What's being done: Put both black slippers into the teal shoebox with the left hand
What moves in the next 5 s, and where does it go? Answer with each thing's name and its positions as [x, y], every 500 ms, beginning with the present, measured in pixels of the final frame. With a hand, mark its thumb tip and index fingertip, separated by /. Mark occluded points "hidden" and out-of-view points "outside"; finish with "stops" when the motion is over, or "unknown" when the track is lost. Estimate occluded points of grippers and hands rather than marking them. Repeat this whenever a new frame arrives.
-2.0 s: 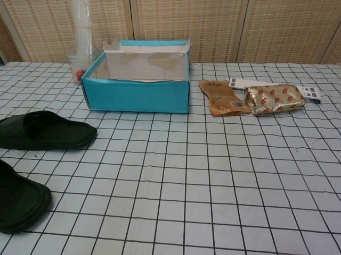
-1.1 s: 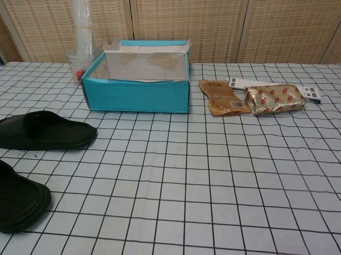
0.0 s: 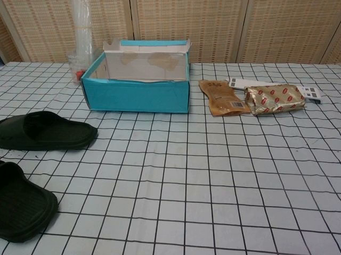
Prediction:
black slipper: [19, 203] [26, 202] [24, 159] [48, 91] [104, 42] [135, 40] [140, 52] [139, 71] [130, 88] [130, 104] [126, 104]
black slipper: [43, 132] [45, 132] [45, 132] [45, 132] [45, 132] [45, 132] [45, 132] [45, 132] [44, 133] [38, 138] [36, 140]
teal shoebox: [138, 80] [138, 80] [138, 80] [138, 80] [138, 80] [138, 80] [138, 80] [136, 80] [131, 84] [131, 98] [123, 97]
left robot hand: outside outside outside outside [63, 61]/[87, 21] [104, 55]/[120, 26] [113, 65]/[126, 44] [110, 80]/[128, 61] [105, 90]/[127, 79] [102, 102]/[128, 88] [95, 99]/[119, 85]

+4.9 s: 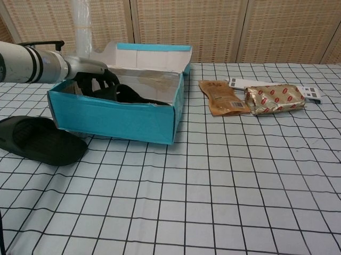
black slipper: [124, 103] [134, 106] [136, 106] [136, 106] [136, 106] [136, 106] [138, 105] [136, 106] stops
black slipper: [36, 140] [36, 141] [36, 141] [36, 141] [36, 141] [37, 142] [37, 141] [30, 136] [21, 104] [53, 65] [101, 61]
teal shoebox: [121, 97] [128, 98] stops
left robot hand: [93, 99]/[118, 87] [100, 102]/[124, 80] [104, 63]/[124, 27] [28, 74]/[21, 38] [0, 142]/[17, 109] [19, 151]/[55, 116] [24, 152]/[55, 125] [15, 149]/[43, 124] [3, 109]/[18, 90] [42, 65]/[58, 48] [105, 56]/[115, 45]

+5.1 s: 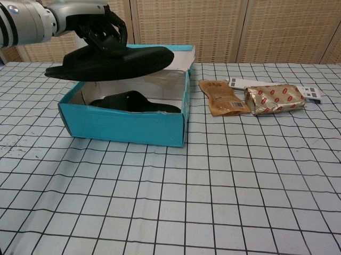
black slipper: [135, 107] [135, 107] [135, 108] [129, 110] [123, 111] [121, 111] [123, 112] stops
black slipper: [110, 62] [135, 64] [131, 81] [127, 90] [122, 99] [120, 99] [121, 96] [125, 91] [125, 91] [122, 94] [121, 96]
teal shoebox: [129, 100] [129, 100] [129, 100] [126, 102] [121, 102] [117, 102] [118, 102] [120, 104] [120, 104] [117, 104] [116, 99]
clear cup holding a plastic roll: [83, 47] [83, 47] [83, 47] [83, 47] [83, 47] [82, 47] [83, 47] [83, 47] [82, 47] [78, 47] [74, 46]
left robot hand: [117, 55]/[125, 46] [134, 57]/[142, 48] [129, 77]/[138, 68] [127, 89]/[137, 81] [122, 101]/[134, 93] [118, 106]/[135, 94] [117, 99]/[146, 70] [119, 85]/[141, 53] [115, 84]/[132, 55] [111, 85]/[122, 74] [109, 92]/[117, 86]

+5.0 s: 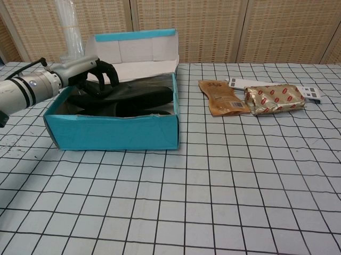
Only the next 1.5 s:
teal shoebox: [116, 99] [118, 106] [122, 106] [122, 106]
left robot hand: [109, 92]/[117, 86] [112, 90]/[127, 64] [108, 57]/[116, 14] [37, 91]/[48, 39]

